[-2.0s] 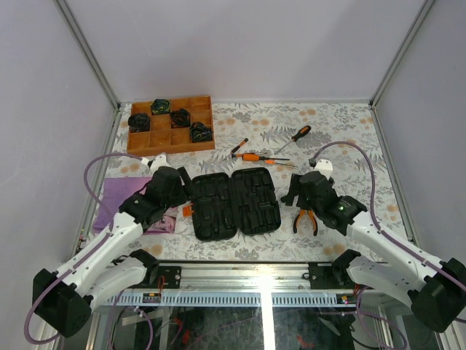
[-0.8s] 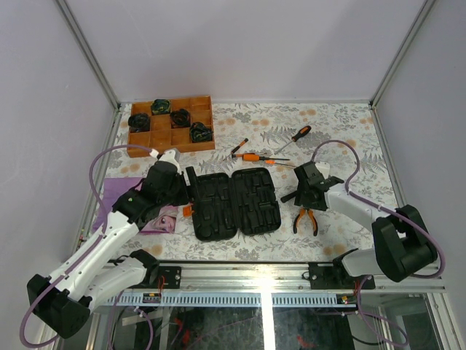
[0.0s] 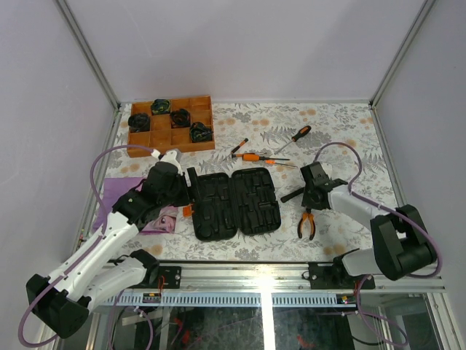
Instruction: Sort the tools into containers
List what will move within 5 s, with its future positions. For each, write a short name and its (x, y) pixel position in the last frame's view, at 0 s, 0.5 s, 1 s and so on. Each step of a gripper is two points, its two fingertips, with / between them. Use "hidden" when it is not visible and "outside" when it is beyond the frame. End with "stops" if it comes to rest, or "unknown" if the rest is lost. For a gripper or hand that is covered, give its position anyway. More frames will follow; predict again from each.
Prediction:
orange-handled pliers: (307, 221) (307, 218) (303, 216) (300, 214) (299, 215) (292, 217) (273, 215) (224, 199) (204, 201) stops
robot's left gripper: (187, 195)/(206, 192) (208, 207)/(225, 207) (255, 211)/(274, 222) (282, 209)/(298, 223) (292, 214)/(299, 221) (290, 214)/(293, 217) (271, 216)/(273, 218) (226, 203)/(229, 203) (196, 206)/(200, 205) (198, 202)/(202, 202) (200, 200)/(203, 200)
robot's right gripper: (307, 204)/(311, 204) (309, 199)/(313, 200) (304, 198)/(307, 199) (302, 199)/(306, 199) (300, 202)/(304, 202) (297, 200)/(300, 200) (284, 193)/(296, 194) (283, 193)/(295, 194) (283, 198)/(294, 200) (282, 201)/(294, 203) (282, 202)/(294, 204)

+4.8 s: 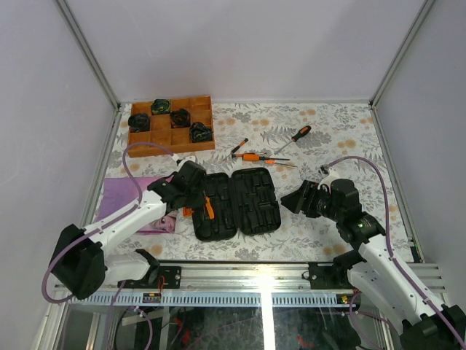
orange-handled pliers: (205, 202) (202, 204) (202, 205) (205, 204) (213, 203) stops
open black tool case: (235, 204) (232, 206) (232, 206) (236, 205) (243, 203) stops
robot's left gripper: (200, 201)/(203, 200) (194, 202)/(202, 200) (188, 200)/(198, 198) (186, 209)/(194, 206) (203, 207)/(206, 206) (193, 204)/(199, 202) (179, 177)/(185, 174) (169, 178)/(177, 176) stops
robot's right gripper: (282, 202)/(294, 204) (282, 202)/(294, 204) (283, 204)/(296, 205) (286, 205)/(296, 206) (288, 205)/(297, 205) (288, 193)/(299, 193) (244, 193)/(256, 190) (215, 199)/(223, 195) (214, 201)/(220, 198) stops

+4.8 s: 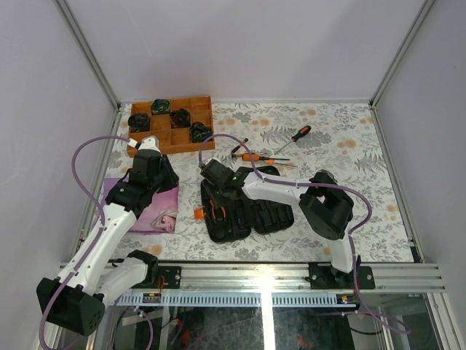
robot's left gripper: (169, 178)/(176, 176) (169, 178)/(174, 177) (168, 179)/(173, 177) (167, 178)/(172, 177) (166, 178)/(171, 177) (166, 178)/(170, 177) (166, 178)/(170, 177) (166, 178)/(171, 177) (172, 181)/(178, 179) (192, 206)/(197, 204) (202, 212)/(207, 210)
robot's right gripper: (215, 204)/(221, 201) (212, 201)/(216, 198) (211, 200)/(215, 198) (212, 200)/(214, 199) (212, 201)/(214, 200) (213, 204)/(215, 203) (207, 207)/(209, 206) (204, 204)/(206, 203) (214, 203)/(221, 199) (255, 207)/(262, 204) (258, 225)/(264, 222)

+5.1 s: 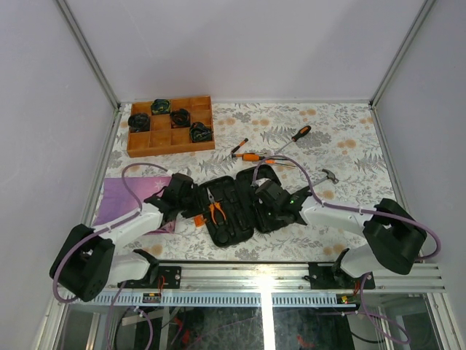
orange-handled pliers: (215, 208) (223, 207) (224, 207) (224, 207) (224, 207) (224, 206) (223, 207) (220, 213) (221, 218) (220, 218) (213, 215)
open black tool case: (245, 206) (254, 211) (255, 211) (255, 211) (255, 211) (255, 210) (254, 211) (251, 214) (252, 222) (251, 222) (244, 217)
robot's left gripper: (204, 211)/(210, 209) (212, 206)/(219, 204) (204, 200)/(213, 197) (205, 212)/(213, 210) (212, 216)/(217, 214) (214, 216)/(218, 215) (214, 214)/(219, 213) (209, 224)/(214, 223) (208, 226)/(213, 225) (207, 225)/(216, 222) (208, 223)/(216, 221)
robot's right gripper: (259, 228)/(264, 225) (261, 233)/(269, 230) (259, 211)/(270, 208) (235, 211)/(242, 209) (230, 217)/(233, 216) (231, 218)/(232, 217) (232, 217)/(233, 216) (227, 219)/(231, 217) (253, 210)/(261, 208) (262, 224)/(268, 223) (248, 219)/(253, 218)

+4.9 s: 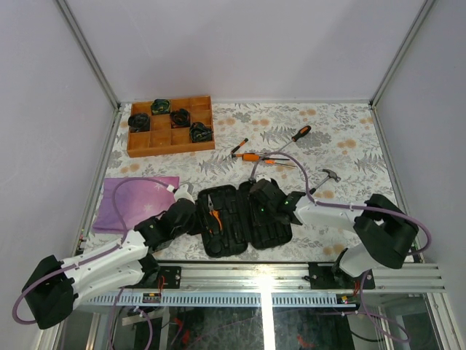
black-handled claw hammer: (315, 190) (315, 190) (315, 190) (314, 189) (314, 190) (313, 195) (306, 198) (286, 199) (277, 196) (273, 194) (272, 192)
robot's left gripper: (208, 223)/(217, 221) (206, 216)/(215, 213) (203, 204)/(217, 202) (198, 199)/(213, 200) (197, 199)/(213, 199) (196, 199)/(212, 199) (196, 211)/(213, 209) (207, 209)/(222, 207) (223, 207)/(237, 204) (246, 200)/(259, 195) (263, 191)/(275, 186)
robot's right gripper: (249, 221)/(254, 219) (258, 196)/(268, 194) (300, 189)/(318, 194) (296, 194)/(313, 201) (306, 197)/(311, 199) (310, 205)/(312, 205) (304, 207)/(306, 207) (288, 209)/(290, 210) (279, 208)/(281, 209) (278, 206)/(278, 207) (275, 206)/(276, 206)

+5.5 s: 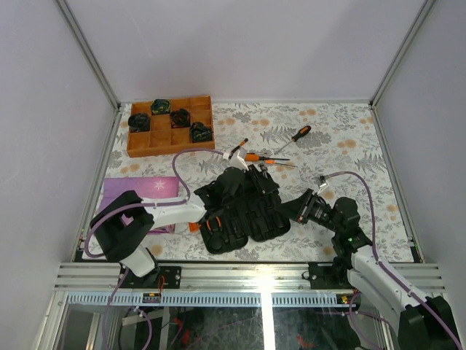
black-handled claw hammer: (271, 190) (248, 186) (226, 190) (213, 194) (211, 195) (215, 193) (238, 180) (252, 179) (238, 183) (234, 184) (233, 183)
robot's left gripper: (274, 184)/(276, 183) (260, 183)/(261, 182) (226, 190)/(228, 190) (216, 192)/(217, 192) (215, 194)/(216, 193) (216, 194)/(217, 193) (212, 195)/(223, 190) (212, 193)/(226, 190) (228, 180)/(240, 179) (234, 173)/(239, 173) (238, 173)/(239, 173)
robot's right gripper: (275, 206)/(275, 207) (275, 197)/(281, 197) (279, 189)/(294, 186) (231, 214)/(249, 204) (212, 221)/(227, 210) (215, 220)/(218, 218) (227, 210)/(230, 209) (249, 202)/(251, 201) (235, 209)/(236, 208) stops

